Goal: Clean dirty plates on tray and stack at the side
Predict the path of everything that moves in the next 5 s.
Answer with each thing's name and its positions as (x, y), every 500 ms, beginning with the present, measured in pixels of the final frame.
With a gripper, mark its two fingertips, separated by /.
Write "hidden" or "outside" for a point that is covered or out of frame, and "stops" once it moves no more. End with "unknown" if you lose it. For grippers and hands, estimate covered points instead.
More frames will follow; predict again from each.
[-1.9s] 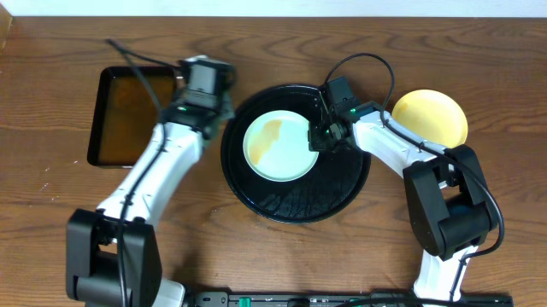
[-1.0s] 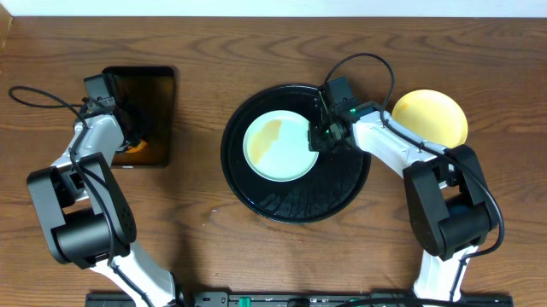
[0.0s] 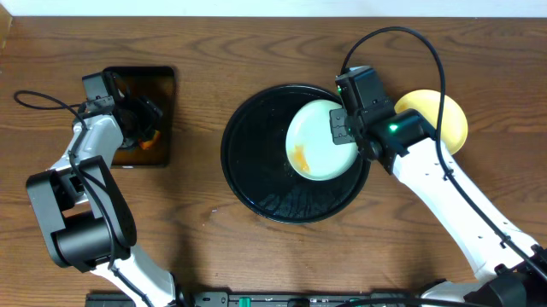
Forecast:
pale green plate: (322, 140) (327, 147) (329, 148) (329, 148) (326, 150) (318, 152) (306, 155) (311, 130) (296, 134) (296, 115) (295, 113)
robot's right gripper: (348, 116)/(348, 116) (350, 115)/(353, 114) (346, 130)/(367, 128) (352, 136)/(367, 134) (350, 141)/(365, 140) (342, 148)/(354, 146) (340, 149)/(340, 149) (346, 117)/(346, 117) (323, 111)/(323, 111) (316, 90)/(316, 90) (305, 87)/(305, 87)

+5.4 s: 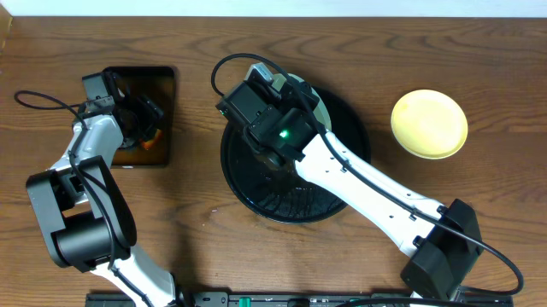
pale green plate: (294, 112) (297, 119) (360, 105) (410, 107) (434, 117) (429, 124) stops
robot's right gripper: (306, 85)/(306, 85) (319, 96)/(319, 96) (397, 96)/(397, 96) (480, 107)/(480, 107) (470, 118)/(483, 126) (448, 116)/(473, 134) (397, 125)/(438, 134) (337, 158)/(377, 155) (333, 159)/(373, 159) (336, 163)/(378, 161) (334, 158)/(372, 152)

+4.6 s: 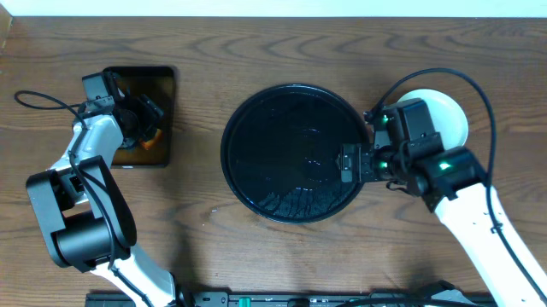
robot's left gripper: (140, 118)/(161, 97) (140, 118)/(161, 97) (140, 118)/(161, 97) (140, 118)/(161, 97) (140, 118)/(161, 97) (140, 118)/(161, 97) (140, 118)/(161, 97) (140, 118)/(161, 97) (132, 120)/(154, 99) (119, 148)/(147, 128) (120, 170)/(149, 150)
robot's right gripper: (336, 161)/(377, 159) (336, 164)/(373, 157) (354, 184)/(392, 174) (375, 179)/(416, 172) (392, 175)/(434, 173) (405, 174)/(451, 175) stops

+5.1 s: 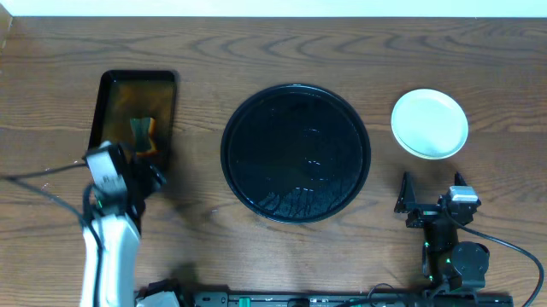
robot's left gripper: (122, 174)/(151, 155) (135, 180)/(167, 168) (151, 175)/(185, 170) (149, 174)/(186, 171) (159, 167)/(198, 171) stops

